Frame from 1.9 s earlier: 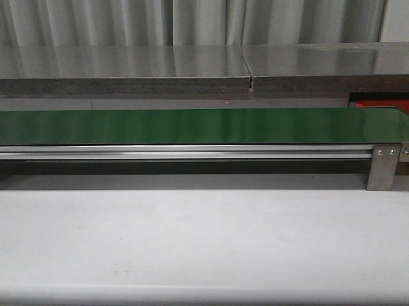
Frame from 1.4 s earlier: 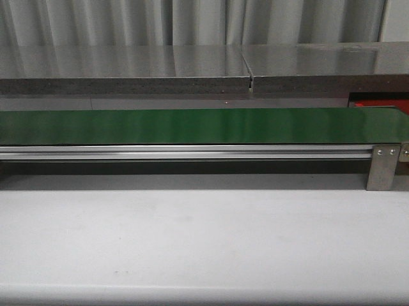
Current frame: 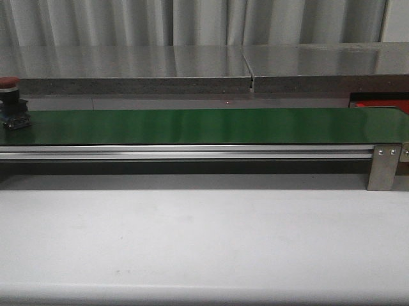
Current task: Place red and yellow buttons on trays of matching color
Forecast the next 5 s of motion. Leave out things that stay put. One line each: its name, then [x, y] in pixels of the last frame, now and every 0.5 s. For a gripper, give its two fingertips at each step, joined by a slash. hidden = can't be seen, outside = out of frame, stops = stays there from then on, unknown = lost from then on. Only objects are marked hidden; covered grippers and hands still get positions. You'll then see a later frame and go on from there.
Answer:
red push button: [12, 104] [32, 103] [52, 103] [73, 103] [95, 103] [116, 103] [138, 103] [159, 102] [179, 102] [201, 102] [222, 101]

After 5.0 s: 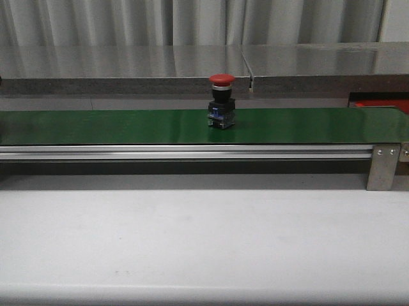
red push button: [222, 101] [244, 101] [265, 101] [287, 101] [308, 101] [329, 100] [349, 100] [364, 98] hidden hidden hidden
yellow push button: hidden hidden [22, 105] [38, 105] [58, 105] [78, 104] [99, 104] [119, 104] [139, 104] [160, 103] [180, 103]
robot's right gripper: outside outside outside outside outside [394, 36]/outside [348, 64]/[385, 69] [343, 93]/[363, 95] outside outside outside

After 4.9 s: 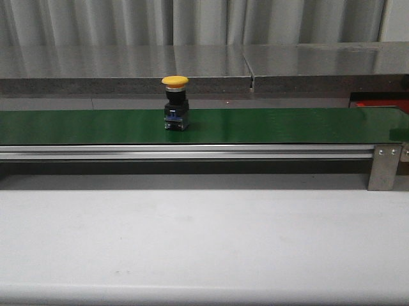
yellow push button: [176, 103] [197, 103] [217, 103] [239, 103] [264, 102] [286, 102] hidden hidden hidden hidden hidden
robot's right gripper: outside outside outside [382, 42]/outside [310, 72]/[337, 73] [292, 64]/[318, 65] [283, 94]/[305, 94] [342, 65]/[360, 66] outside outside outside

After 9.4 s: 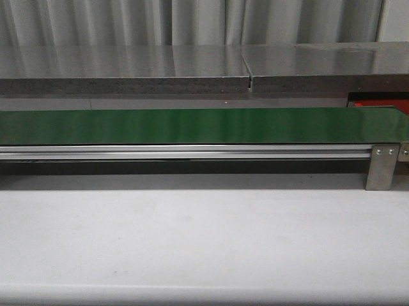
yellow push button: hidden hidden hidden hidden hidden hidden hidden [3, 106] [15, 106] [36, 106] [57, 106]

